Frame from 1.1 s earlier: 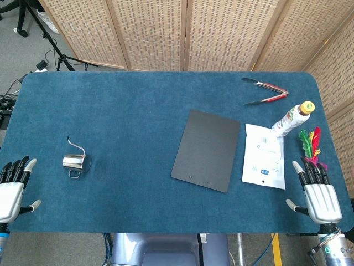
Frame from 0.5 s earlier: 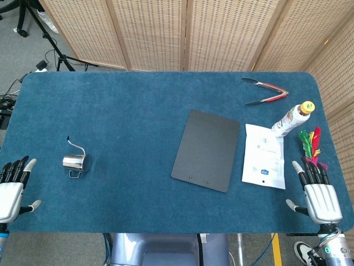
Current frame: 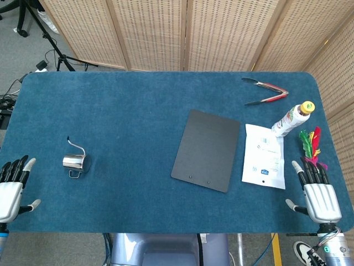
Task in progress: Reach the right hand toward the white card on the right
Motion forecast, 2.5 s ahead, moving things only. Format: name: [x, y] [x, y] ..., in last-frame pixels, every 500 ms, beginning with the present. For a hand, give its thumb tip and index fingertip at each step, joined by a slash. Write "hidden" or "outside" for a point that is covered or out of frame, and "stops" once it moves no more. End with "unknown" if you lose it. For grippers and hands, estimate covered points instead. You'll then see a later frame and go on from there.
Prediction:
right robot hand: [286, 200]/[293, 161] [286, 200]/[293, 162] [288, 190]/[295, 155] [291, 169]/[287, 144] [280, 166]/[273, 148] [272, 165]/[263, 150]

